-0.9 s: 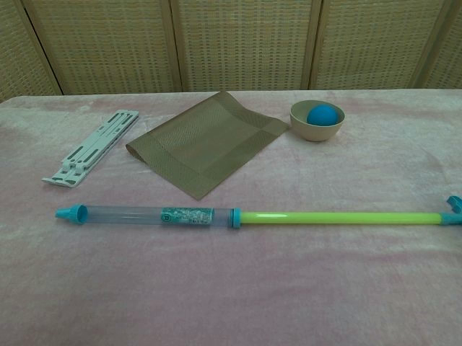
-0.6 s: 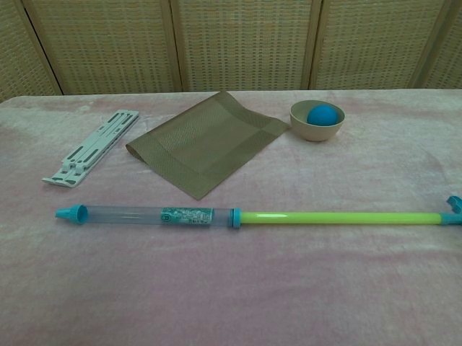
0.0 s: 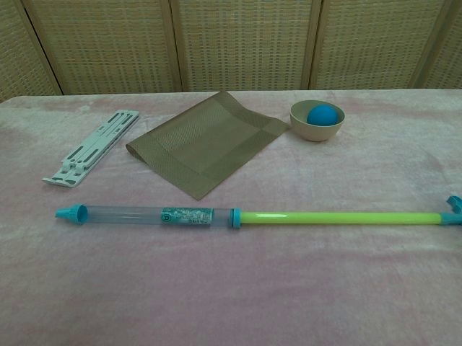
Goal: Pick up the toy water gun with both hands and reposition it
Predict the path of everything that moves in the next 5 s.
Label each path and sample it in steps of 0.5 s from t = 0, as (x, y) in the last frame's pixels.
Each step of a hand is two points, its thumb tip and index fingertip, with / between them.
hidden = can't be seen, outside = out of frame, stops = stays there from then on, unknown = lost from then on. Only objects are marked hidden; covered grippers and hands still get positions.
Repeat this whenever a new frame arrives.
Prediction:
blue and green toy water gun: (264, 218) (264, 218) (264, 218) (264, 219) (265, 219) (259, 217) (243, 196) (238, 178) (243, 175) (240, 177) (243, 179)
left robot hand: outside outside outside outside outside outside outside outside (0, 208)/(16, 178) (36, 218)/(51, 190) (58, 229)/(68, 210)
right robot hand: outside outside (461, 215)/(448, 182) (461, 226)/(452, 200) (451, 225)/(448, 210) (445, 221)/(443, 208) (434, 177)/(432, 163) (431, 141)/(429, 127) (434, 136)/(432, 123) (432, 140)/(430, 126) (432, 143)/(431, 128)

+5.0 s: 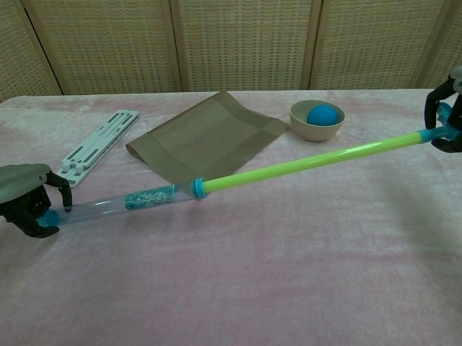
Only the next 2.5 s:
blue and green toy water gun: (243, 179) (244, 166) (242, 156) (241, 153) (245, 154) (256, 205)
left robot hand: (58, 229)/(68, 210) (65, 216)/(73, 198) (102, 186)/(109, 168) (126, 169)/(133, 150) (134, 173)/(142, 153) (110, 203)/(137, 135)
right robot hand: (432, 143)/(431, 128) (426, 136)/(424, 121) (384, 148)/(383, 132) (356, 158)/(354, 142) (356, 158)/(354, 142) (395, 196)/(366, 131)

